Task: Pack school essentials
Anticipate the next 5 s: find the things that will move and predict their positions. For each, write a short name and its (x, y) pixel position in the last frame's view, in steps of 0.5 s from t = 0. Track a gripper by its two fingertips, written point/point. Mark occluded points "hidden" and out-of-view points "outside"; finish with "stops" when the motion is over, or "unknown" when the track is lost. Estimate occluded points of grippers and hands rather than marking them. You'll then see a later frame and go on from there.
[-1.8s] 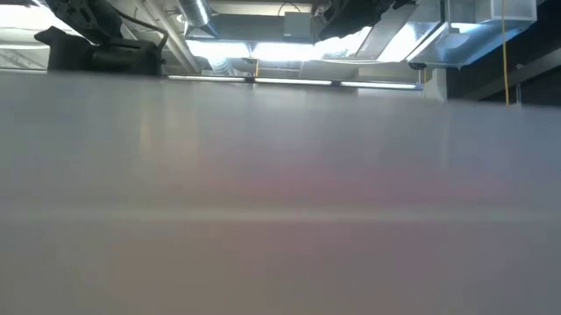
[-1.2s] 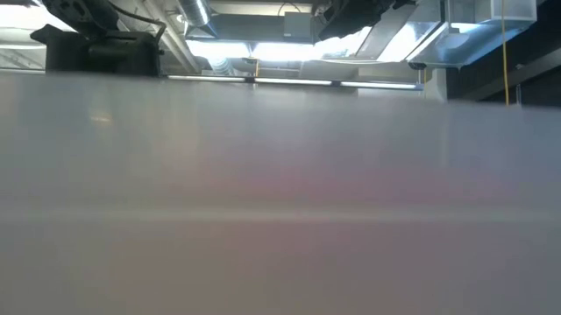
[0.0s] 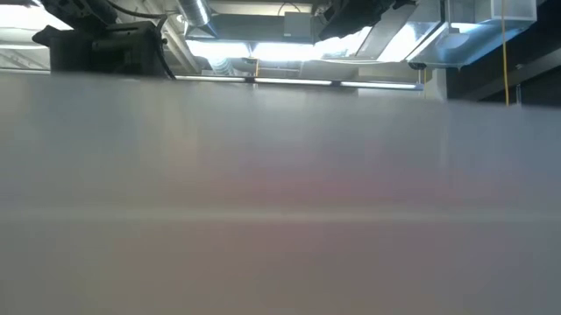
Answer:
translucent plastic bin: (280, 201) (280, 201) (280, 201) (280, 201) (280, 201) (280, 201) (280, 201) (280, 201) (280, 197) (280, 173) (280, 159)
robot's left gripper: (60, 202)/(101, 203) (84, 191)/(117, 189) (116, 162)/(140, 151) (106, 136)/(124, 114) (93, 132)/(108, 107) (84, 130)/(98, 104) (84, 130)/(98, 104) (84, 130)/(98, 104) (84, 130)/(98, 103) (83, 130)/(95, 103) (108, 77)/(103, 29)
robot's right gripper: (321, 37)/(321, 38) (321, 37)/(320, 38) (321, 37)/(321, 38) (321, 37)/(321, 38) (354, 48)/(354, 49) (483, 78)/(482, 78) (559, 151)/(559, 152) (534, 189)/(533, 190) (505, 209)/(504, 209) (454, 224)/(453, 225) (437, 162)/(436, 163)

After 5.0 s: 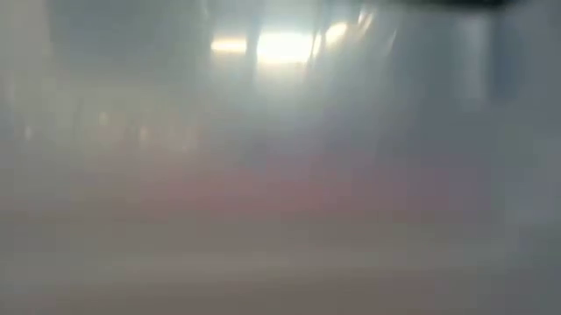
translucent plastic bin: (280, 159) (280, 159) (280, 159) (280, 159) (280, 159) (280, 159) (280, 159) (280, 159) (280, 159) (279, 165) (278, 172)
yellow, green and blue stationery pack: hidden hidden hidden hidden hidden hidden hidden hidden hidden (237, 39) (244, 141)
robot's left gripper: (108, 77)/(103, 29) (132, 28)/outside outside (187, 60)/outside (227, 71)/outside (225, 113)/outside (224, 115)/outside (222, 113)/outside (193, 130)/outside (189, 178)/(70, 19) (196, 189)/outside
robot's right gripper: (437, 162)/(436, 163) (405, 86)/(404, 86) (416, 37)/(415, 38) (410, 42)/(409, 43) (438, 25)/(437, 26) outside stops

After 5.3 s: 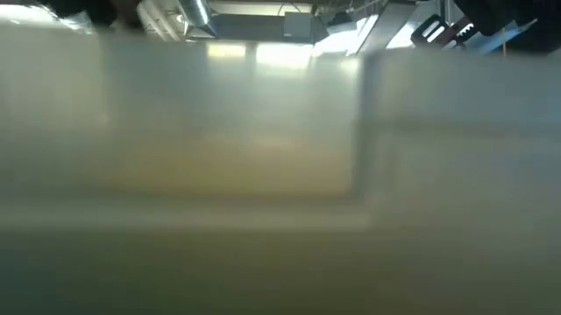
translucent plastic bin: (278, 179) (278, 179) (277, 179) (276, 193) (276, 211) (275, 221) (275, 222) (275, 228) (275, 234) stops
yellow, green and blue stationery pack: (228, 241) (228, 241) (221, 252) hidden hidden hidden hidden hidden hidden hidden hidden
robot's left gripper: (228, 136)/outside (234, 149)/outside (211, 180)/(168, 17) (210, 195)/(185, 92) (216, 170)/(194, 41) (207, 158)/(213, 109) (216, 184)/(226, 166) (218, 185)/(229, 175) (220, 183)/(233, 182) (204, 139)/(223, 125) (22, 102)/(62, 88)

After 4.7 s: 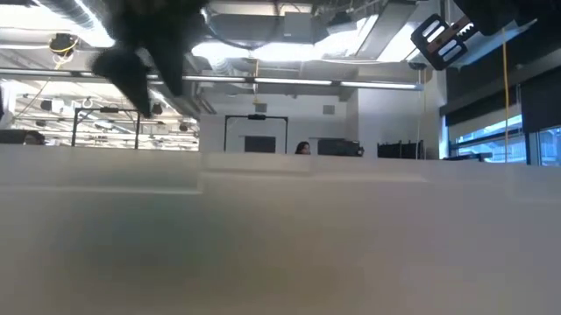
robot's left gripper: (150, 119)/(177, 99) outside outside outside outside outside outside outside outside outside outside
robot's right gripper: outside outside outside (463, 1)/(462, 2) (430, 6)/(429, 7) outside outside outside outside outside outside

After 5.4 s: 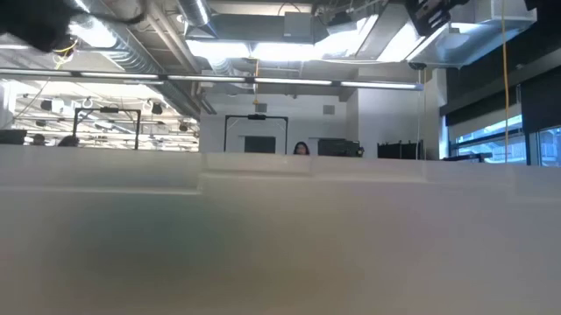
black pencil with pink end: hidden (92, 53) (137, 70) (182, 86) (211, 97) (217, 100) (219, 101) (231, 112) hidden hidden hidden
robot's left gripper: outside (187, 38)/(189, 34) (278, 25)/(279, 22) (295, 36)/(296, 33) (289, 48)/(290, 44) (289, 48)/(291, 42) (288, 57)/(290, 50) (287, 60)/(290, 47) (286, 63)/(290, 44) (242, 67)/(246, 52) (171, 57)/(175, 44)
robot's right gripper: outside outside outside outside outside outside outside outside outside outside (424, 30)/(423, 31)

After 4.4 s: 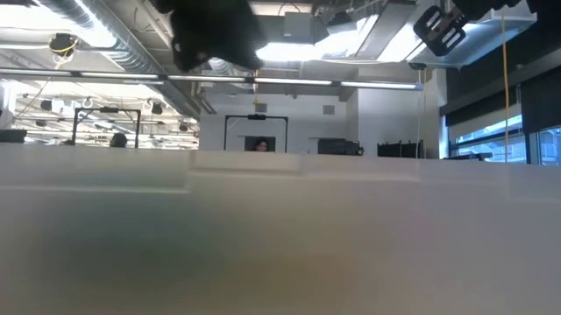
robot's left gripper: (261, 67)/(264, 50) (183, 62)/(187, 49) (118, 51)/(122, 35) (104, 57)/(108, 41) (104, 56)/(108, 40) (103, 57)/(107, 41) (121, 62)/(127, 48) (155, 78)/(164, 68) (174, 106)/(182, 102) (189, 107)/(195, 105) (192, 105)/(196, 103)
robot's right gripper: outside (420, 8)/(420, 9) (475, 133)/(475, 134) (446, 218)/(446, 218) (392, 222)/(392, 222) (361, 177)/(361, 178) (387, 106)/(387, 106) (389, 99)/(390, 100) (389, 117)/(397, 122) (390, 159)/(403, 162) (395, 190)/(409, 192)

